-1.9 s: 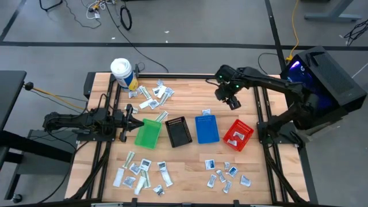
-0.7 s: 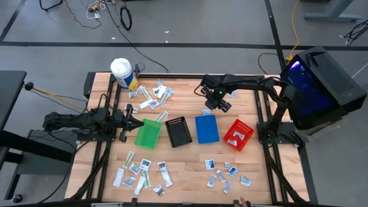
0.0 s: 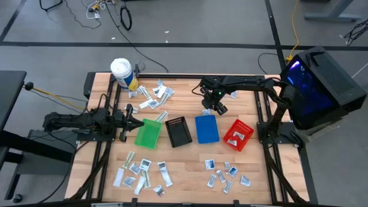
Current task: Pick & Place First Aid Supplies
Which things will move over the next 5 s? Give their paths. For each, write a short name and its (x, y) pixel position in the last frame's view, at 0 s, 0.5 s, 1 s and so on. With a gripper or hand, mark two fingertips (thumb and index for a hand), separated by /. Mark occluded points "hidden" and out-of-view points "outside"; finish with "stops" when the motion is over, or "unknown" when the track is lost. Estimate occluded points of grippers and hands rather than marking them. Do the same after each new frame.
small white and blue wipe packet: (206, 113) (206, 113) (206, 113) (206, 113) (207, 110) (209, 105) stops
robot's right gripper: (210, 110)/(206, 104) (207, 107)/(207, 107) (207, 110)/(207, 110) (208, 113)/(208, 113) (209, 111)/(209, 111) (211, 105)/(211, 105) (211, 102)/(210, 99) (209, 104)/(209, 96) (211, 107)/(210, 99) stops

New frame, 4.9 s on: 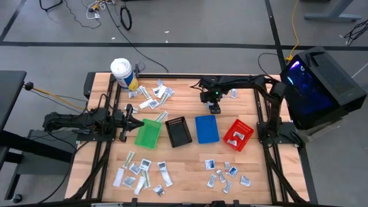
small white and blue wipe packet: (210, 103) (210, 103) (210, 103) (207, 109) (205, 115) (204, 120) (204, 125) (204, 129) stops
robot's right gripper: (210, 110)/(210, 102) (210, 109)/(210, 102) (210, 107)/(210, 103) (210, 104)/(210, 100) (207, 110)/(206, 106) (206, 124)/(205, 120) (208, 128)/(205, 122) (209, 120)/(208, 111) (214, 102)/(217, 94) (219, 91)/(224, 86) (218, 92)/(225, 88)

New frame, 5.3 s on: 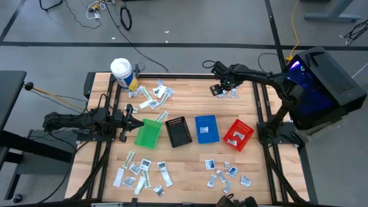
small white and blue wipe packet: (222, 95) (222, 95) (222, 95) (222, 95) (222, 95) (222, 95) (222, 95) (222, 95) (221, 94) hidden (212, 95)
robot's right gripper: (219, 91)/(226, 88) (218, 92)/(227, 90) (217, 95)/(227, 93) (216, 94)/(226, 93) (218, 96)/(228, 96) (215, 95)/(225, 95) (217, 97)/(225, 97) (219, 97)/(224, 97) (217, 97)/(223, 97) (214, 95)/(220, 94) (211, 97)/(215, 94)

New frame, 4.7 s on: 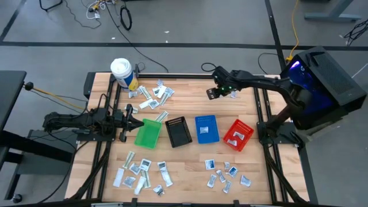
small white and blue wipe packet: hidden (212, 95) (206, 111) (204, 119) (204, 125) (204, 130) (205, 135) stops
robot's right gripper: (213, 96)/(218, 94) (210, 101)/(213, 96) (206, 117)/(207, 111) (205, 127)/(205, 120) (206, 130)/(206, 123) (207, 130)/(206, 124) (208, 133)/(207, 123) (203, 124)/(204, 114) (208, 99)/(213, 92) (217, 84)/(225, 78) (220, 85)/(230, 81)

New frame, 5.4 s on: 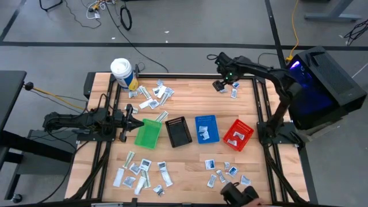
small white and blue wipe packet: (223, 89) (223, 89) (223, 89) (223, 89) (223, 88) (222, 87) (217, 87) (213, 86) (206, 105) (202, 122) (202, 129)
human hand: (244, 205)/(259, 199) (236, 200)/(255, 190) (233, 197)/(254, 187) (234, 197)/(255, 189) (235, 198)/(256, 190) (236, 199)/(257, 191) outside outside outside outside outside
robot's right gripper: (219, 88)/(228, 83) (219, 91)/(227, 85) (218, 93)/(226, 87) (219, 93)/(226, 88) (220, 92)/(224, 89) (220, 87)/(224, 85) (216, 84)/(220, 80) (210, 91)/(213, 87) (203, 109)/(204, 103) (203, 126)/(203, 120) (205, 132)/(205, 125)

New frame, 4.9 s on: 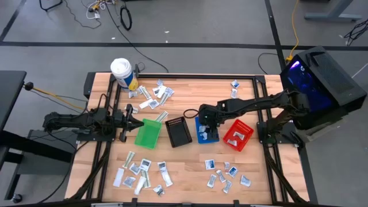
robot's right gripper: (205, 131)/(205, 125) (204, 132)/(205, 123) (201, 122)/(203, 112) (208, 104)/(215, 97) (215, 94)/(226, 91) (224, 86)/(235, 86) (228, 86)/(239, 88) (228, 90)/(239, 92) (229, 93)/(239, 95) (228, 92)/(238, 94) (228, 90)/(238, 92)

